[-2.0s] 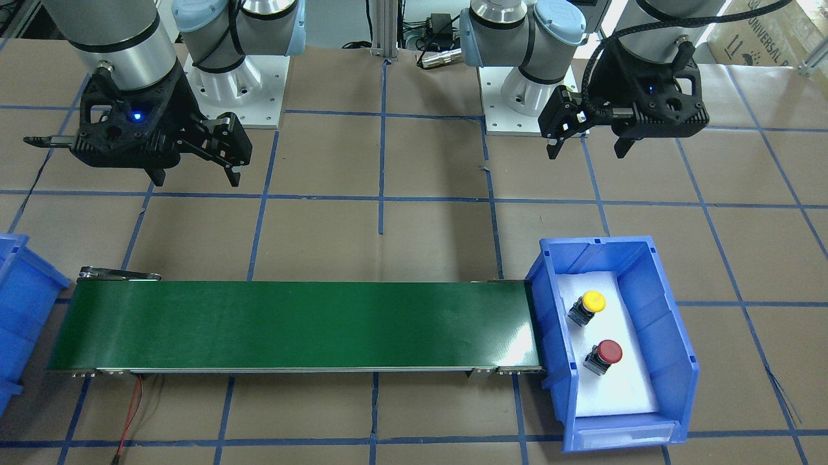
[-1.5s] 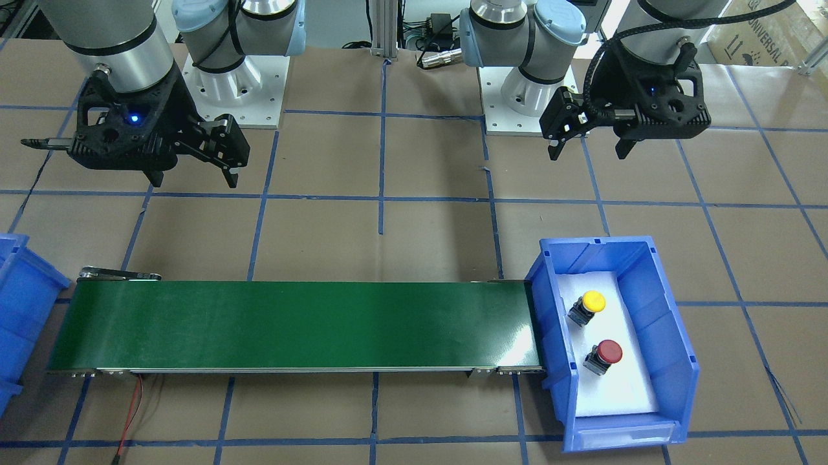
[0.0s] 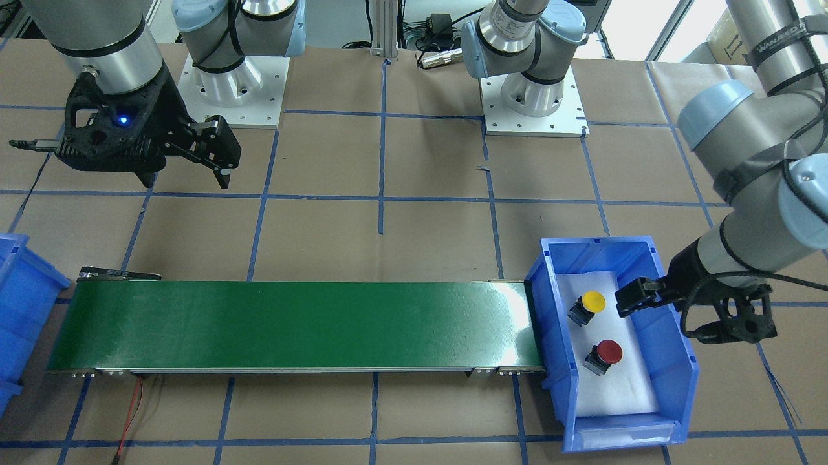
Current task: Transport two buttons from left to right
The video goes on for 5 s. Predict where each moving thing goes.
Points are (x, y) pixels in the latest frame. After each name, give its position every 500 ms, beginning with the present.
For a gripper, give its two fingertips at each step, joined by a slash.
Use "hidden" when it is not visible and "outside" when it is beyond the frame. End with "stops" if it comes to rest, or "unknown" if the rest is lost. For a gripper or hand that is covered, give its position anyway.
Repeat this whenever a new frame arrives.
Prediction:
yellow push button: (586, 307) (586, 307) (586, 307) (586, 307) (591, 304) (598, 299) (605, 295) (570, 302) (535, 309) (510, 314) hidden
robot's left gripper: (653, 305)/(604, 314) (635, 305)/(592, 320) (623, 298)/(583, 315) (610, 300)/(572, 317) (600, 306)/(578, 315) (599, 305)/(585, 311) (614, 296)/(599, 302) (619, 281)/(602, 285) (565, 293)/(544, 291) (510, 320)/(490, 314) (500, 335)/(482, 329)

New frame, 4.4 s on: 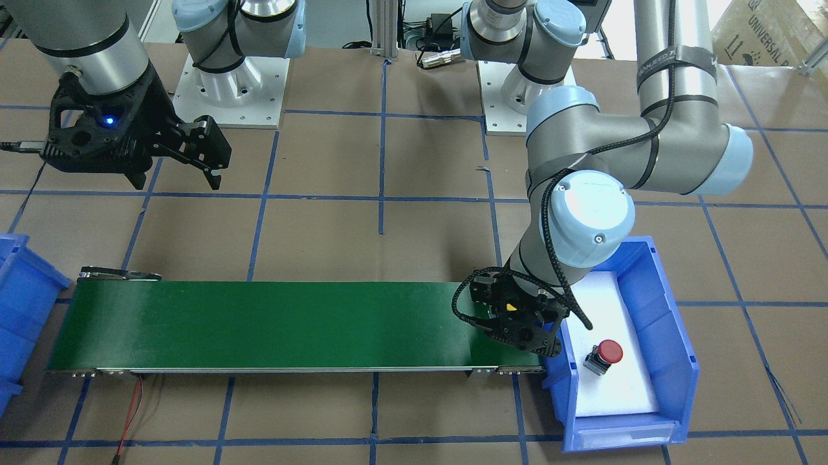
yellow push button: (510, 314) hidden hidden hidden (468, 329) (460, 329) (451, 329) (442, 329) (434, 329) (425, 329) (416, 329)
robot's left gripper: (517, 313)/(497, 307) (503, 332)/(484, 326) (499, 338)/(471, 331) (513, 338)/(459, 326) (590, 323)/(528, 317) (685, 344)/(628, 347) (672, 356)/(621, 372) (649, 352)/(609, 380) (637, 350)/(603, 379) (623, 349)/(594, 374) (611, 351)/(593, 366)
robot's right gripper: (216, 185)/(147, 184) (211, 181)/(143, 180) (211, 178)/(142, 178) (211, 177)/(142, 177) (209, 177)/(140, 176) (205, 174)/(135, 173) (201, 171)/(130, 182) (188, 168)/(118, 190) (194, 181)/(132, 216) (180, 194)/(125, 236) (159, 202)/(117, 252)

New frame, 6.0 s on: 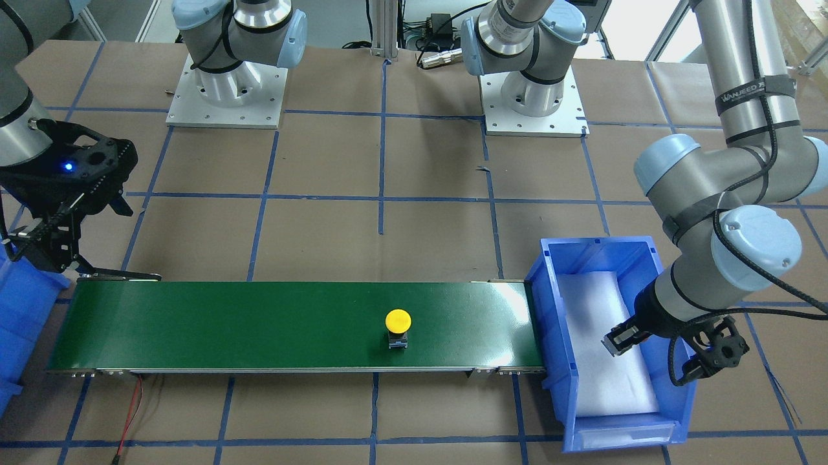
yellow push button: (397, 329) (389, 329) (380, 329) (370, 329) (363, 329) (353, 329) (343, 329) (336, 329) (329, 328) (318, 328) (310, 328)
red push button: (622, 336) (618, 301) (555, 316) (488, 336) (484, 336) (477, 332) (470, 328) (463, 327) (456, 327) (445, 327) (437, 327)
robot's left gripper: (626, 338)/(611, 348) (627, 306)/(608, 311) (539, 301)/(517, 301) (493, 333)/(472, 331) (491, 335)/(471, 333) (500, 333)/(459, 330) (513, 326)/(458, 323) (579, 262)/(516, 263) (625, 188)/(562, 192) (600, 165)/(537, 165) (598, 171)/(538, 172)
robot's right gripper: (127, 216)/(90, 269) (129, 249)/(106, 303) (138, 288)/(124, 343) (150, 286)/(139, 338) stops

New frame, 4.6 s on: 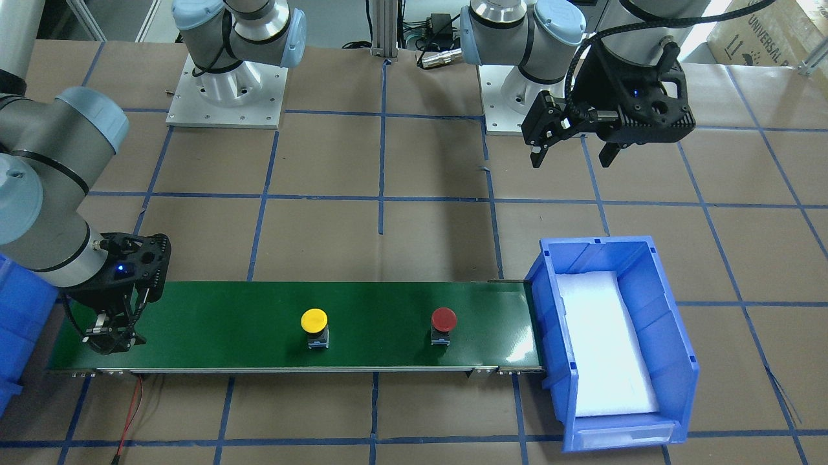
yellow push button: (316, 328) (308, 328) (300, 328) (292, 328) (282, 328) (272, 328) (263, 328) (255, 328) (247, 328) (239, 328) (230, 328)
red push button: (442, 327) (435, 327) (428, 327) (420, 327) (410, 327) (401, 327) (392, 327) (383, 327) (375, 327) (368, 327) (360, 327)
robot's left gripper: (599, 164)/(536, 164) (601, 172)/(540, 174) (610, 171)/(548, 174) (613, 176)/(551, 179) (614, 178)/(551, 181) (615, 176)/(552, 180) (616, 179)/(553, 183) (611, 181)/(548, 184) stops

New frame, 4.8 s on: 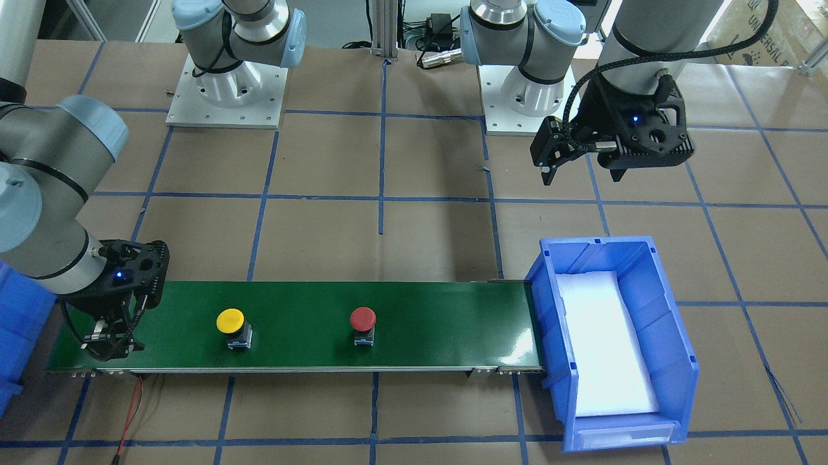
yellow push button: (234, 328) (226, 328) (217, 328) (208, 328) (201, 328) (194, 328) (188, 328) (180, 329) (171, 329) (163, 329) (155, 329)
red push button: (364, 327) (355, 327) (347, 327) (339, 327) (331, 327) (324, 327) (317, 327) (310, 327) (303, 327) (294, 327) (285, 327)
robot's right gripper: (150, 294)/(138, 346) (146, 301)/(134, 354) (142, 305)/(129, 359) (142, 306)/(128, 359) (141, 306)/(127, 360) (141, 306)/(127, 360) (142, 305)/(128, 359) (148, 302)/(135, 355) (152, 301)/(139, 354) stops

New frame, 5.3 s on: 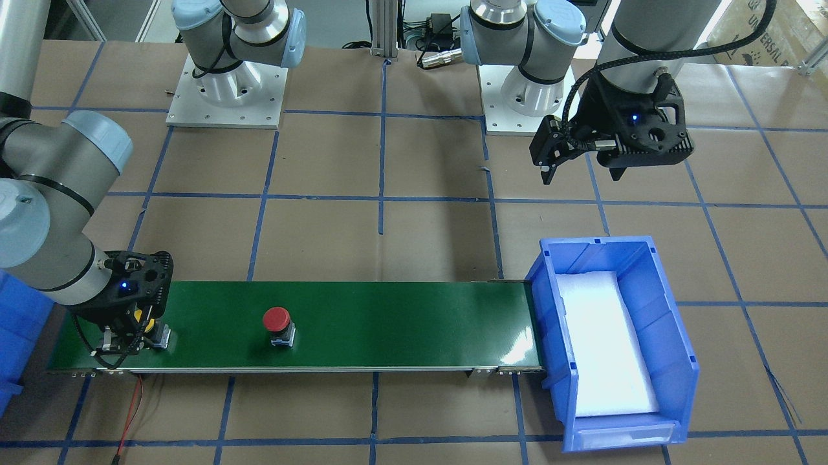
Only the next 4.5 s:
red push button: (279, 327) (271, 327) (263, 327) (255, 327) (246, 327) (238, 327) (229, 327) (221, 327) (211, 327) (202, 327)
robot's right gripper: (154, 309)/(146, 348) (142, 319)/(137, 342) (60, 311)/(50, 336) outside outside outside outside outside outside (77, 291)/(59, 346)

